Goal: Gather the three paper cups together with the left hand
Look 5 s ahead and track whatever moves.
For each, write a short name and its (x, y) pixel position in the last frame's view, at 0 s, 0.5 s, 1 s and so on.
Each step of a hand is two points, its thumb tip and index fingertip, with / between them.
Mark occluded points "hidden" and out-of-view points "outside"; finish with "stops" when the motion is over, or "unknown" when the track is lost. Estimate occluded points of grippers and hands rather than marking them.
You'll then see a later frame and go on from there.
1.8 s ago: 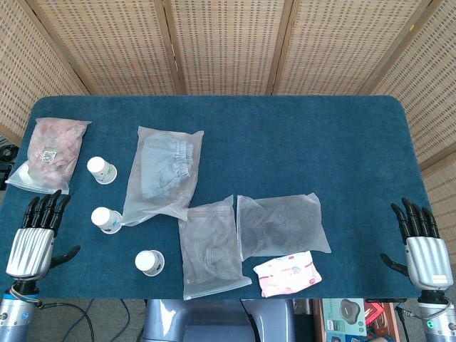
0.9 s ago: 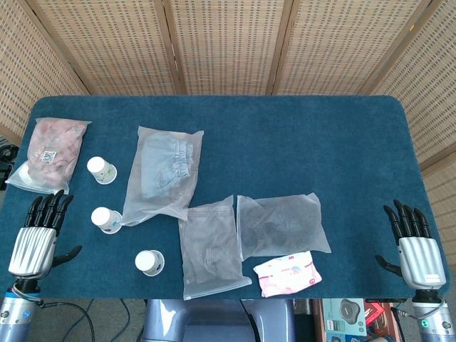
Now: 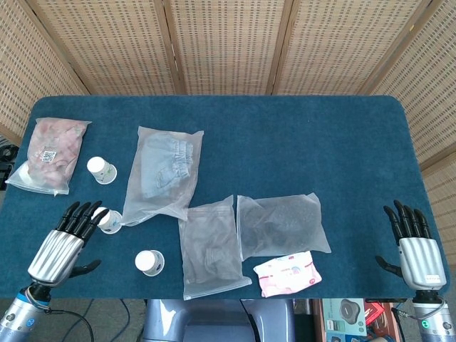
white paper cup: (150, 262) (150, 262) (150, 262) (150, 262) (150, 262) (140, 246) (90, 211) (56, 211) (65, 220) (75, 220) (81, 219)
left robot hand: (100, 261)/(108, 210) (111, 274)/(135, 230) (126, 276)/(149, 237) (136, 274)/(155, 242) (138, 272)/(154, 244) (127, 258)/(142, 229) (81, 226)/(88, 197) (49, 225)/(52, 197) (57, 232)/(60, 206) (69, 231)/(72, 206) (75, 230)/(78, 205)

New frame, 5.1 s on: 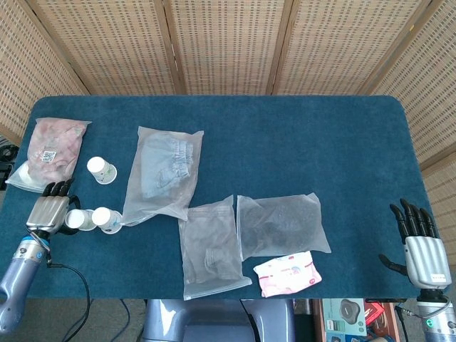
white paper cup with green print: (102, 170) (102, 170) (102, 170) (102, 170) (102, 170) (102, 170) (102, 170) (103, 171) (106, 171) (111, 170) (93, 197)
left robot hand: (76, 230)/(78, 205) (75, 229)/(77, 198) (69, 221)/(70, 185) (65, 202)/(64, 164) (77, 186)/(76, 149) (88, 182)/(88, 147) (95, 183)/(94, 151) (97, 183)/(97, 154) (100, 181)/(100, 155) (105, 181)/(106, 155) (84, 207)/(90, 181)

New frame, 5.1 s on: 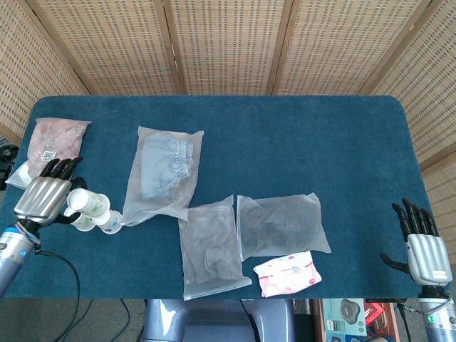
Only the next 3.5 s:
white paper cup with green print: (88, 203) (73, 212) (73, 211) (80, 210) stops
left robot hand: (79, 214)/(85, 187) (63, 223)/(70, 196) (64, 221)/(70, 194) (71, 220)/(76, 194) (74, 218)/(79, 191) (71, 218)/(81, 180) (71, 218)/(77, 172) (76, 226)/(76, 171)

